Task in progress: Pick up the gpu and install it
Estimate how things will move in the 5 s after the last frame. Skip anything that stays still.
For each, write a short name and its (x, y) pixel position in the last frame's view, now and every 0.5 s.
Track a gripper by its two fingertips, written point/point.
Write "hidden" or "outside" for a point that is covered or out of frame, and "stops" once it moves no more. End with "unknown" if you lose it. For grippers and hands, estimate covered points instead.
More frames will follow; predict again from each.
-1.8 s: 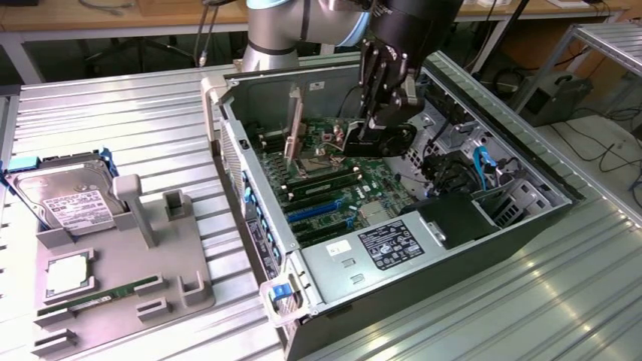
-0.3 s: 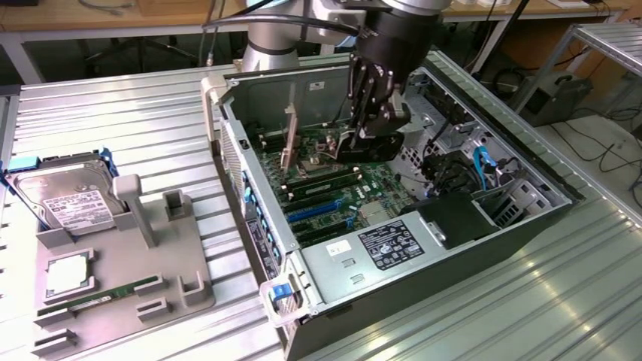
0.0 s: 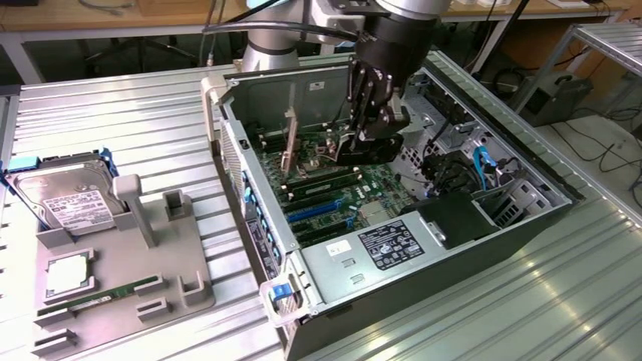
graphics card with black cooler: (342, 149) (339, 154) (336, 158) (333, 163) (330, 169) (327, 174) (324, 179) (322, 184) (319, 188) (317, 192) (315, 196)
gripper: (354, 140)/(358, 148) (352, 144)/(356, 153) (348, 147)/(353, 156) (344, 151)/(349, 160) (339, 157)/(344, 165) (336, 161)/(341, 170) (333, 167)/(337, 175) (330, 173)/(335, 181) (327, 178)/(332, 187) (325, 183)/(329, 192) (323, 187)/(328, 195)

